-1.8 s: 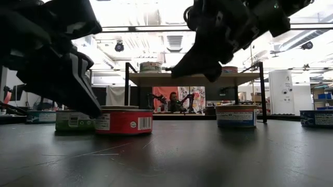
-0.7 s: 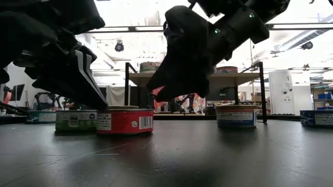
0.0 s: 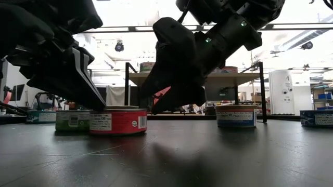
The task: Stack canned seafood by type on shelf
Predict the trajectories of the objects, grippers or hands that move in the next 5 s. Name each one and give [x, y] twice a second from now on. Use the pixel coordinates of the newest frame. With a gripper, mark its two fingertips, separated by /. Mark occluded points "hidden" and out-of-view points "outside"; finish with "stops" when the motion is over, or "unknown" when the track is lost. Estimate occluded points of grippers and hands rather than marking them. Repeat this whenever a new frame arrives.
red seafood can: [118, 122] [116, 122] [111, 119] [101, 105] [97, 106] [96, 105] [101, 101] [126, 85] [152, 68] [171, 32] [171, 26]
left gripper: [103, 110]/[100, 111] [102, 109]/[100, 110] [99, 110]/[96, 111] [95, 119]/[91, 121] [96, 118]/[92, 120] [94, 120]/[91, 121] [94, 113]/[91, 115] [100, 74]/[97, 77] [106, 35]/[103, 38] outside [119, 0]/[113, 0]
right gripper: [140, 99]/[152, 113] [135, 93]/[149, 110] [133, 91]/[146, 110] [130, 86]/[143, 106] [120, 84]/[136, 102] [100, 89]/[125, 107] [90, 91]/[120, 107] [117, 79]/[141, 90] [145, 68]/[163, 74] [164, 29]/[176, 41] [165, 23]/[176, 36]

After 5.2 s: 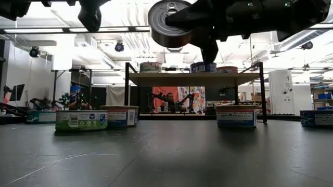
red seafood can: [171, 23] [165, 16] [162, 11] [160, 9] [161, 8] [161, 8] hidden hidden hidden hidden hidden
left gripper: [119, 0]/[113, 0] [128, 0]/[134, 13] [139, 0]/[147, 17] [150, 1]/[152, 16] [155, 2]/[154, 15] [154, 0]/[151, 12] [149, 0]/[144, 5] [146, 0]/[139, 0] outside outside [155, 0]/[153, 0]
right gripper: [166, 21]/[176, 34] [160, 13]/[171, 27] [156, 8]/[168, 23] [155, 5]/[166, 22] [160, 3]/[166, 24] [167, 0]/[166, 28] outside outside outside outside outside

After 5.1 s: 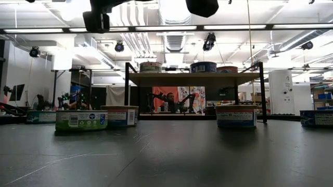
red seafood can: hidden hidden hidden [161, 16] [157, 34] [152, 51] [157, 58] [159, 62] [159, 63] stops
left gripper: [155, 0]/[153, 0] [156, 0]/[158, 0] outside [116, 8]/[115, 11] [116, 14]/[113, 18] [117, 20]/[112, 25] stops
right gripper: outside outside outside [171, 18]/[169, 6] [165, 38]/[165, 26] [159, 57]/[161, 45] [163, 64]/[164, 52] [164, 67]/[166, 57] [164, 69]/[167, 58] [167, 67]/[168, 60] [169, 66]/[170, 63]

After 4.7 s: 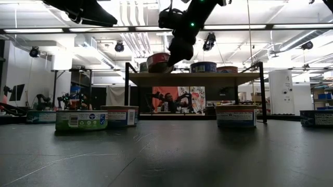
red seafood can: [160, 63] [158, 68] [159, 68] [159, 68] [159, 68] [159, 68] [162, 68] [166, 68] [171, 69] [175, 70] [176, 71]
right gripper: [168, 66]/[169, 61] [170, 66]/[171, 64] [171, 46]/[173, 44] [164, 44]/[166, 45] [161, 51]/[164, 52] [160, 62]/[162, 62] [165, 63]/[167, 64] [170, 63]/[172, 64] [174, 64]/[177, 64] [177, 65]/[180, 65] [177, 67]/[180, 67]

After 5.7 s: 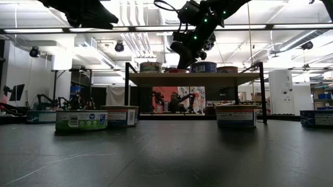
left gripper: [118, 21]/[112, 28] [118, 21]/[112, 29] [118, 19]/[114, 30] [124, 29]/[120, 41] [131, 42]/[127, 54] [113, 64]/[113, 70] [96, 86]/[98, 85] [80, 106]/[86, 103] [79, 107]/[84, 105] [77, 109]/[81, 107] [79, 110]/[82, 108]
right gripper: [177, 69]/[181, 69] [175, 58]/[177, 58] [187, 47]/[189, 48] [209, 46]/[211, 47] [232, 47]/[235, 48] [242, 56]/[245, 58] [251, 65]/[255, 67] [237, 57]/[240, 60] [232, 56]/[235, 60] [232, 59]/[235, 62] [229, 58]/[232, 61]

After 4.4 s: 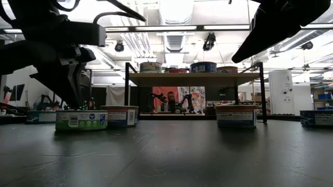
green seafood can: [82, 121] [82, 121] [89, 121] [94, 122] [97, 122] [101, 122] [101, 122] [91, 109] [94, 108] stops
left gripper: [77, 109]/[81, 107] [78, 110]/[82, 108] [89, 112]/[93, 110] [88, 111]/[91, 109] [82, 111]/[85, 108] [76, 110]/[79, 108] [77, 111]/[80, 108] [65, 116]/[68, 113] [68, 115]/[71, 112] stops
right gripper: [232, 59]/[235, 62] [229, 58]/[232, 61] [229, 62]/[232, 65] [222, 57]/[224, 62] [213, 49]/[215, 56] [204, 42]/[205, 50] [182, 49]/[184, 57] [158, 57]/[162, 66] [130, 65]/[142, 80] [114, 76]/[135, 95] [110, 78]/[134, 101]

